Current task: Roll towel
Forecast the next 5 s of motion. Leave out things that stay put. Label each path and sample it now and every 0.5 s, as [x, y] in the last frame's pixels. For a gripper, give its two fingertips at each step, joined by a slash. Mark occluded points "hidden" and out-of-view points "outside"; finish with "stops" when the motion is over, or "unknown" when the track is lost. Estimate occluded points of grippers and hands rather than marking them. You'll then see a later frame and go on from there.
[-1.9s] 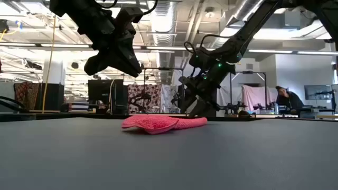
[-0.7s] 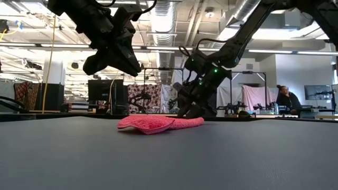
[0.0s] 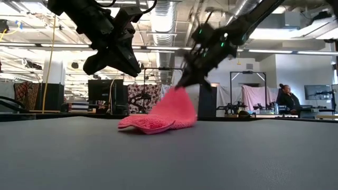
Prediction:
pink towel: [166, 115] [178, 92] [194, 75] [183, 66] [181, 69] [181, 71] [189, 74] [183, 73] [173, 72] [174, 65] [178, 73]
robot's left gripper: [138, 75]/[141, 72] [151, 62]/[153, 60] [160, 55]/[161, 53] [163, 50]/[165, 47] [164, 49]/[165, 46] [164, 48]/[165, 45] [164, 47]/[165, 44] [163, 46]/[165, 43] [163, 46]/[165, 43] [174, 21]/[175, 18] [177, 13]/[178, 9]
robot's right gripper: [176, 86]/[176, 87] [183, 33]/[183, 33] outside outside outside outside outside outside outside outside outside/[178, 6]

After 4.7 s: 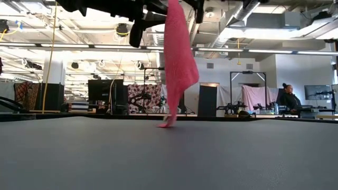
pink towel: [178, 61] [178, 81] [177, 102] [166, 118] [166, 118] [166, 118] [166, 118] [166, 118] [166, 118] [166, 118] [169, 117]
robot's left gripper: [176, 18]/[177, 15] [176, 17]/[177, 13] [174, 22]/[175, 18] [172, 28]/[173, 25] [155, 61]/[157, 59] [150, 66]/[152, 63] [147, 66]/[149, 63] stops
robot's right gripper: outside [179, 1]/[179, 16] [182, 21]/[185, 37] [189, 36]/[195, 50] [190, 66]/[199, 80] [162, 84]/[172, 98] [163, 97]/[175, 108] [163, 99]/[176, 108] [160, 92]/[169, 98] [157, 112]/[166, 116] [169, 109]/[169, 109]

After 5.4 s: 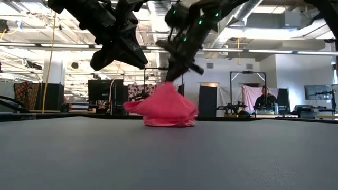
pink towel: [167, 108] [169, 98] [170, 103] [167, 116] [167, 116] [167, 116] [167, 116] [167, 116] [172, 102] [180, 79] [188, 69]
robot's left gripper: [146, 66]/[147, 63] [146, 66]/[148, 64] [146, 66]/[148, 64] [138, 74]/[140, 72] [135, 77]/[137, 75] [136, 76]/[138, 74] [137, 75]/[139, 73] [137, 75]/[139, 73] [137, 75]/[139, 73] [139, 73]/[141, 71] [165, 37]/[167, 34]
robot's right gripper: [168, 82]/[168, 82] [171, 49]/[171, 50] [172, 58]/[176, 60] [180, 77]/[190, 81] [169, 84]/[180, 91] [167, 90]/[177, 97] [169, 96]/[174, 99] [171, 97]/[171, 97] [179, 65]/[179, 65] [181, 13]/[181, 13] [178, 8]/[178, 8]

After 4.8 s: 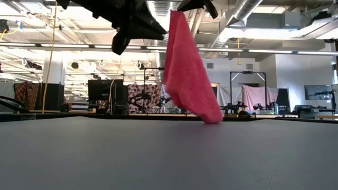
pink towel: [188, 75] [187, 56] [186, 37] [178, 64] [168, 72] [172, 98] [169, 113] stops
robot's left gripper: [165, 37]/[167, 34] [165, 39]/[166, 35] [163, 40]/[165, 37] [163, 40]/[165, 37] [162, 42]/[164, 39] [162, 42]/[164, 39] [161, 44]/[163, 41] [124, 98]/[127, 95] [134, 105]/[136, 101] [135, 106]/[137, 103] [136, 107]/[139, 103]
robot's right gripper: [179, 10]/[179, 10] outside outside outside outside [175, 6]/[178, 10] [182, 29]/[192, 39] [192, 65]/[204, 74] [189, 59]/[200, 68] [188, 57]/[199, 67] [188, 47]/[199, 58]

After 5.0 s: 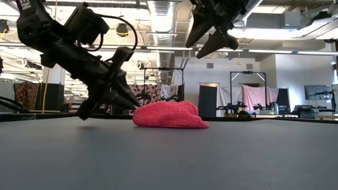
pink towel: [168, 116] [168, 116] [169, 116] [170, 116] [172, 114] [175, 111] [177, 108] [176, 104] [168, 99] [167, 97] [167, 94]
robot's left gripper: [136, 107]/[139, 103] [134, 113]/[138, 108] [134, 112]/[140, 106] [142, 104]/[142, 104] [131, 117]/[138, 109] [141, 111]/[149, 100] [171, 104]/[173, 101] [167, 62]/[167, 62] [164, 57]/[164, 57] [167, 51]/[167, 51] [169, 42]/[169, 42]
robot's right gripper: [188, 47]/[199, 58] [188, 47]/[199, 58] [188, 46]/[199, 57] [184, 42]/[195, 54] [184, 42]/[195, 54] [184, 42]/[195, 54] [189, 47]/[199, 57] [199, 58]/[204, 62] [196, 54]/[202, 60] [200, 79]/[207, 81] [202, 83]/[208, 84]

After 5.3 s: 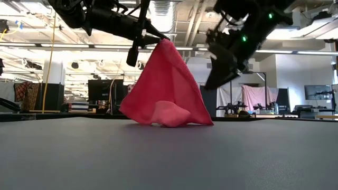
pink towel: [166, 91] [169, 91] [170, 90] [172, 90] [173, 78] [173, 50] [163, 47] [167, 55] [174, 66] [173, 80] [160, 98]
robot's left gripper: [170, 40]/[170, 40] [170, 39]/[170, 39] [171, 35]/[171, 35] [171, 35]/[171, 35] [172, 26]/[172, 26] outside outside outside outside [120, 33]/[120, 33] [108, 67]/[108, 67]
robot's right gripper: [207, 90]/[212, 90] [209, 100]/[214, 100] [206, 113]/[212, 113] [203, 113]/[209, 112] [207, 109]/[207, 109] [219, 47]/[219, 47] [227, 4]/[227, 4] outside outside [245, 36]/[245, 36] [227, 69]/[227, 69]

